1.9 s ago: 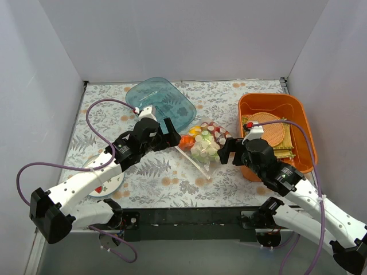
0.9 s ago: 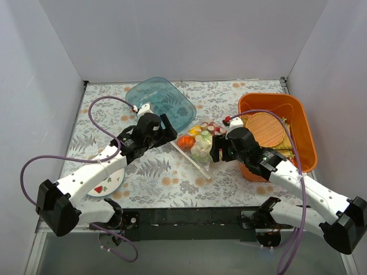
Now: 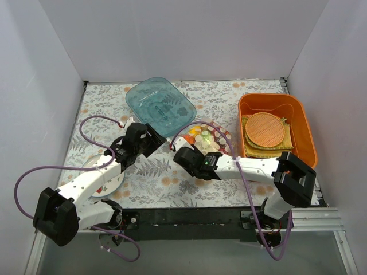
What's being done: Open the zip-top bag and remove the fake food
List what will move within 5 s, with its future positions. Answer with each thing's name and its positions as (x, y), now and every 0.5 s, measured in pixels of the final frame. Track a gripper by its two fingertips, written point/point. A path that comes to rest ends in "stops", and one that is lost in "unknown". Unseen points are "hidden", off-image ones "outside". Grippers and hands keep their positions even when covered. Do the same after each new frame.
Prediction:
clear polka-dot zip-top bag: (202, 147) (205, 146) (198, 150) (192, 156) (192, 165) (192, 164) (196, 160) (195, 157) (192, 157) (182, 160) (177, 159)
small orange toy pumpkin: (186, 142) (189, 140) (184, 142) (179, 145) (178, 157) (175, 159) (179, 154) (179, 149) (177, 149) (172, 152) (170, 152)
toy cauliflower with green leaves: (205, 147) (210, 143) (202, 153) (196, 162) (199, 169) (201, 164) (205, 160) (205, 158) (202, 162) (191, 166) (185, 164)
yellow toy lemon: (196, 132) (197, 133) hidden hidden (175, 167) (173, 170) (179, 167) (178, 162) (172, 161) (160, 157) (155, 154)
red toy chili pepper: (218, 133) (221, 136) (209, 157) (200, 175) (203, 182) (204, 177) (210, 174) (208, 172) (201, 174) (181, 174) (173, 171)
robot's left gripper: (157, 146)/(165, 139) (156, 147)/(164, 140) (160, 139)/(167, 132) (151, 117)/(158, 116) (161, 115)/(166, 121) (165, 124)/(165, 134) (163, 130)/(162, 141) (164, 136)/(163, 142) (165, 136)/(164, 137) (167, 139)/(167, 140) (168, 140)/(168, 141)
robot's right gripper: (192, 165)/(199, 159) (200, 156)/(200, 156) (200, 152)/(200, 152) (199, 153)/(199, 153) (202, 158)/(202, 158) (201, 152)/(201, 152) (205, 147)/(205, 147) (207, 143)/(207, 143) (208, 149)/(208, 149) (202, 173)/(208, 167) (173, 145)/(179, 136)

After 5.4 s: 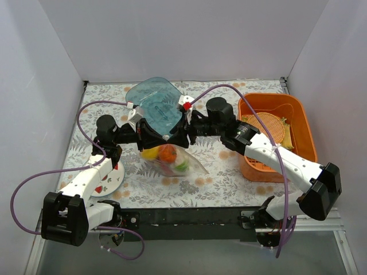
clear polka-dot zip-top bag: (172, 159) (172, 159) (173, 157) (172, 157) (174, 155) (175, 151) (175, 152) (175, 154) (175, 154) (176, 155) (200, 153)
small orange toy pumpkin: (167, 153) (167, 153) (167, 151) (167, 150) (168, 147) (168, 145) (169, 148) (169, 149) (169, 150) (169, 152) (188, 147)
toy cauliflower with green leaves: (179, 162) (179, 162) (180, 161) (179, 163) (181, 161) (183, 155) (184, 155) (184, 157) (184, 158) (185, 159) (210, 156)
yellow toy lemon: (150, 152) (150, 152) (150, 151) (152, 148) (153, 146) (152, 148) (151, 151) (151, 152) (151, 152) (152, 154) (187, 142)
robot's left gripper: (168, 140)/(168, 141) (168, 140)/(168, 141) (168, 138)/(168, 139) (167, 135)/(167, 136) (166, 132)/(166, 133) (165, 131)/(166, 132) (166, 135)/(167, 136) (166, 136)/(167, 137) (166, 137)/(167, 138) (165, 132)/(167, 140) (153, 125)/(161, 127)
robot's right gripper: (167, 140)/(169, 132) (164, 139)/(165, 137) (168, 141)/(169, 140) (190, 161)/(191, 160) (206, 175)/(206, 174) (206, 175)/(213, 168) (195, 141)/(202, 134) (184, 140)/(190, 132) (182, 143)/(187, 137) (185, 143)/(185, 143) (198, 132)/(198, 132)

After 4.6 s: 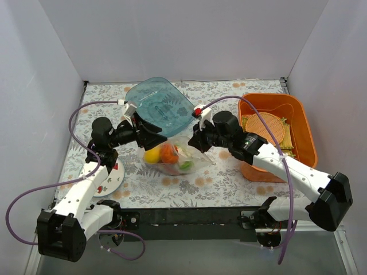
clear polka-dot zip-top bag: (177, 156) (210, 151) (200, 162) (201, 162) (201, 163) stops
small orange toy pumpkin: (169, 154) (196, 145) (185, 152) (185, 152) (186, 153) (187, 153) (187, 153) (186, 156) (185, 158) (187, 157) (188, 155)
toy cauliflower with green leaves: (185, 160) (219, 155) (201, 166) (201, 167) (200, 168) stops
yellow toy lemon: (152, 155) (200, 137) hidden hidden hidden hidden hidden hidden hidden hidden hidden
red toy chili pepper: (170, 168) hidden hidden hidden (213, 162) (213, 162) (213, 162) stops
robot's left gripper: (162, 129)/(167, 137) (150, 129)/(159, 129) (163, 146)/(168, 145) (180, 156)/(184, 155) (173, 154)/(181, 154) (177, 155)/(189, 153) (176, 154)/(188, 150) (174, 155)/(180, 153) (175, 158)/(183, 158) (177, 162)/(190, 157) (178, 161)/(189, 154)
robot's right gripper: (189, 142)/(189, 142) (201, 133)/(201, 133) (185, 145)/(185, 145) (183, 146)/(183, 146) (182, 150)/(182, 150) (183, 151)/(183, 151) (187, 151)/(187, 151) (184, 153)/(184, 153) (184, 155)/(184, 155) (187, 156)/(187, 156) (189, 154)/(189, 154)

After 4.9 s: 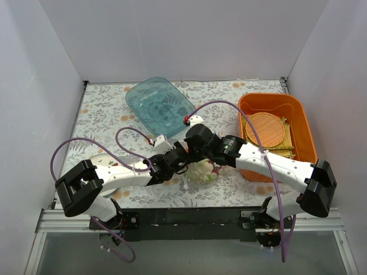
small orange toy pumpkin: (188, 155) hidden hidden (190, 152) (188, 154) (182, 160) (179, 163) (171, 162) (165, 127) (164, 122) (166, 127)
red toy chili pepper: (214, 165) (214, 165) (215, 160) stops
robot's left gripper: (177, 162)/(189, 154) (180, 158)/(191, 150) (180, 158)/(192, 150) (179, 157)/(193, 151) (180, 155)/(191, 151) (175, 159)/(186, 156) (176, 160)/(185, 157) (164, 165)/(174, 161) (154, 117)/(163, 111) (149, 112)/(165, 102) (152, 141)/(161, 136)
robot's right gripper: (189, 154)/(189, 154) (184, 157)/(191, 154) (203, 142)/(205, 141) (195, 149)/(195, 149) (195, 151)/(195, 151) (198, 148)/(198, 148) (199, 148)/(199, 148) (199, 147)/(199, 147) (198, 144)/(198, 144) (201, 142)/(201, 142) (203, 150)/(203, 150)

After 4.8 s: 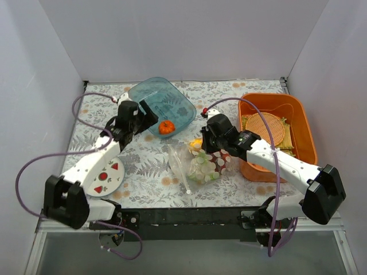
toy cauliflower with green leaves: (204, 168) (204, 169) (204, 171) (204, 173) (202, 175) (199, 176) (185, 176) (180, 174) (174, 175) (172, 178) (181, 154)
yellow toy lemon: (196, 146) (196, 146) (194, 148) (189, 151) (184, 153) (182, 155) (182, 155) (183, 154) (183, 154) (182, 154) hidden
red toy chili pepper: (217, 158) (217, 159) (215, 160) (209, 161) (203, 160) (200, 161) (198, 163) (196, 165) (194, 167) stops
robot's left gripper: (145, 125)/(158, 117) (170, 164)/(178, 160) (181, 168)/(193, 165) (185, 174)/(198, 174) (190, 178)/(203, 181) (195, 177)/(201, 178) (183, 178)/(188, 179) (177, 174)/(184, 174) (171, 177)/(178, 177) (163, 181)/(171, 180) (172, 165)/(179, 166)
robot's right gripper: (202, 146)/(202, 146) (206, 157)/(206, 157) (207, 160)/(207, 160) (202, 160)/(202, 160) (197, 162)/(197, 162) (195, 161)/(195, 161) (198, 156)/(198, 156) stops

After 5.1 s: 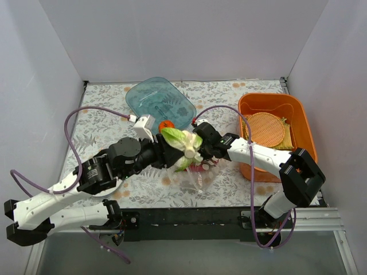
toy cauliflower with green leaves: (183, 147) (164, 106) (164, 107) (168, 109) (174, 105) stops
yellow toy lemon: hidden (183, 155) (183, 155) (183, 155) (183, 155) (183, 155) (183, 151) (183, 147) stops
robot's left gripper: (176, 150)/(183, 151) (158, 111)/(163, 107) (149, 108)/(164, 99) (140, 121)/(155, 113) (158, 162)/(164, 159) (175, 179)/(179, 177) (174, 169)/(182, 163) (174, 166)/(179, 162) (181, 168)/(188, 163) (182, 170)/(188, 166) (184, 168)/(191, 164)
robot's right gripper: (199, 155)/(199, 155) (199, 154)/(199, 154) (198, 151)/(198, 151) (200, 150)/(201, 150) (204, 150)/(205, 150) (209, 154)/(210, 154) (207, 148)/(211, 147) (202, 156)/(204, 155) (201, 165)/(201, 165) (196, 168)/(196, 168) (194, 172)/(194, 172)

